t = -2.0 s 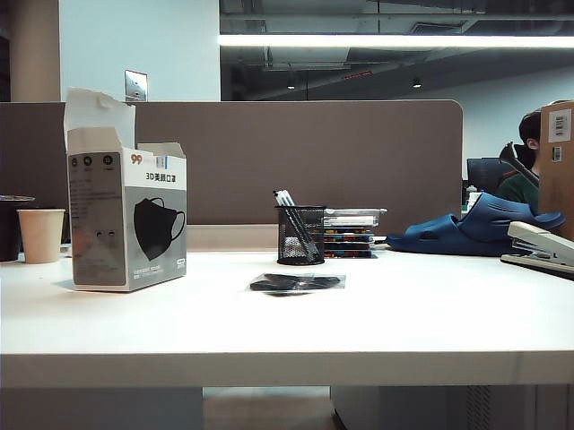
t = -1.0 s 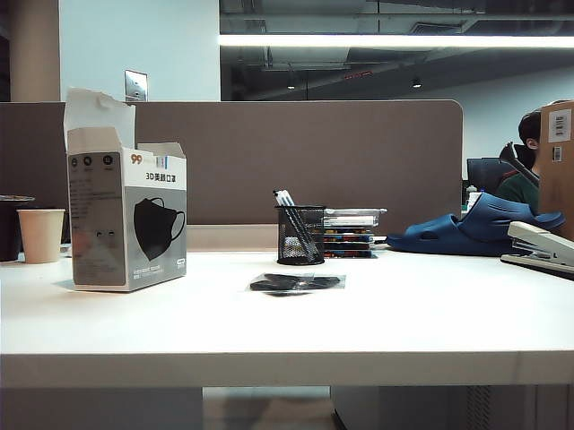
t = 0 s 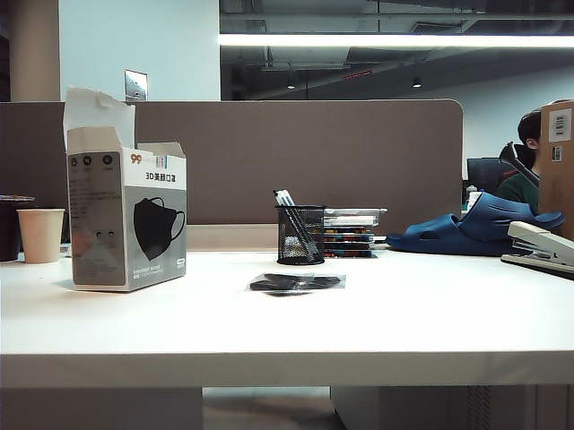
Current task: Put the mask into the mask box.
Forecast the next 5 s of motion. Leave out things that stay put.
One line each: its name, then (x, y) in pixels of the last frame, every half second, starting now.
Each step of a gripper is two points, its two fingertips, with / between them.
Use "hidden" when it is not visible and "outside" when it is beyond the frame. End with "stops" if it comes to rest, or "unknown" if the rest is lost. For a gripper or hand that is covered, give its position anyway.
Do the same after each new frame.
black mask in clear wrapper: (296, 283) (296, 283) (296, 283) (296, 283) (296, 283) (296, 283) (296, 283) (296, 283) (293, 282) (286, 279) (272, 236)
robot's left gripper: outside outside outside outside (36, 20)/(42, 18) (37, 21)/(44, 20) (39, 27)/(46, 26) (40, 30)/(47, 29) (40, 30)/(47, 29) (44, 35)/(50, 35) (31, 32)/(70, 37)
robot's right gripper: outside outside outside outside (388, 29)/(412, 56) (289, 159)/(349, 177) (268, 251)/(327, 255) (274, 280)/(333, 279) (296, 285)/(320, 284) (299, 280)/(301, 280) (285, 229)/(287, 229)

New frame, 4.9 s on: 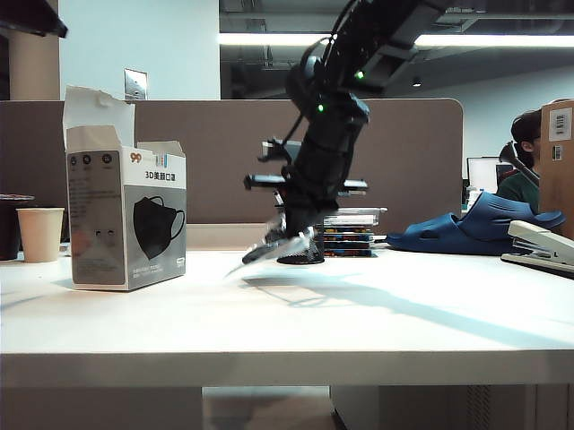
black mask in clear wrapper: (274, 245) (262, 185) (253, 133) (221, 106) (187, 80) (158, 72) (144, 84) (140, 100) (138, 94) (133, 106) (132, 99)
robot's left gripper: (43, 30)/(66, 32) (21, 48)/(69, 58) (46, 96)/(90, 106) (60, 110)/(96, 119) (71, 106)/(88, 110) (85, 103)/(87, 103) (92, 101)/(94, 102) (88, 101)/(90, 101) (100, 100)/(102, 99) (92, 99)/(94, 98) (93, 98)/(94, 98)
robot's right gripper: (287, 237)/(289, 237) (276, 174)/(278, 175) (266, 120)/(269, 120) (249, 92)/(251, 93) (205, 61)/(208, 62) (179, 74)/(181, 75) (158, 77)/(160, 78) (148, 82)/(150, 82) (139, 87)/(141, 88) (138, 104)/(140, 105) (129, 100)/(137, 101)

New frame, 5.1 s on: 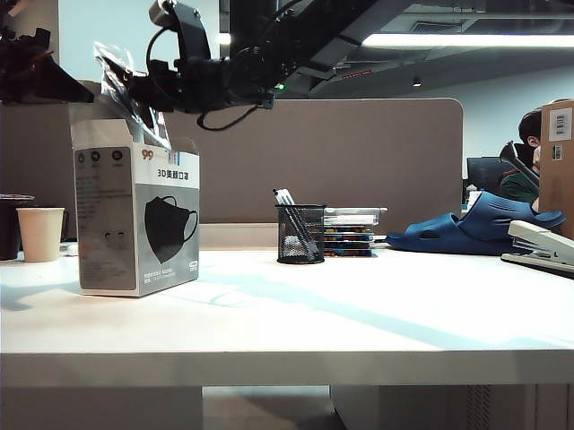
black mask in clear wrapper: (132, 98) (124, 85) (131, 92) (135, 100) (135, 99) (146, 95) (142, 103) (137, 103) (142, 104) (148, 104) (150, 111)
grey and white mask box: (135, 205) (140, 206) (140, 206) (137, 206) (135, 205) (147, 205) (148, 205) (146, 203) (146, 205) (154, 205) (154, 205)
robot's left gripper: (93, 98)/(94, 98) (93, 98)/(95, 98) (91, 99)/(92, 98) (90, 99)/(91, 98) (90, 93)/(91, 93) (102, 96)/(103, 96) (101, 98)/(102, 97) (89, 100)/(91, 99) (99, 93)/(101, 92) (103, 96)/(104, 95) (104, 95)/(105, 94)
robot's right gripper: (127, 90)/(138, 91) (116, 75)/(135, 79) (123, 70)/(125, 70) (138, 41)/(139, 41) (157, 28)/(159, 29) (186, 51)/(188, 51) (153, 61)/(155, 62) (151, 61)/(153, 63) (159, 57)/(161, 58) (163, 58)/(165, 59) (143, 71)/(145, 72)

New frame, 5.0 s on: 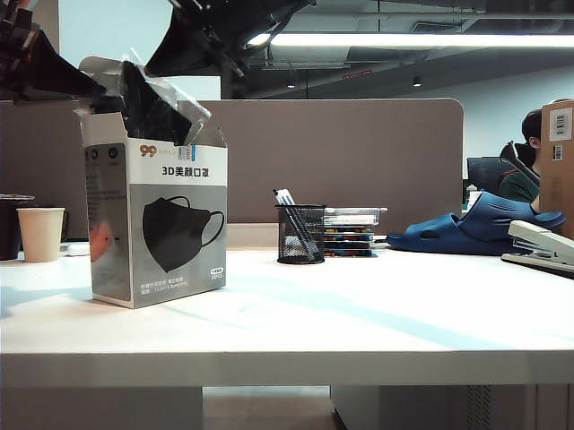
black mask in clear wrapper: (150, 110) (157, 138) stops
robot's left gripper: (104, 95)/(105, 94) (105, 89)/(106, 88) (103, 90)/(108, 86) (102, 92)/(118, 71) (98, 44)/(118, 20) outside outside outside outside outside outside
robot's right gripper: (144, 71)/(145, 72) (162, 119)/(164, 120) (163, 97)/(165, 98) (212, 19)/(214, 20) outside outside outside outside outside outside outside

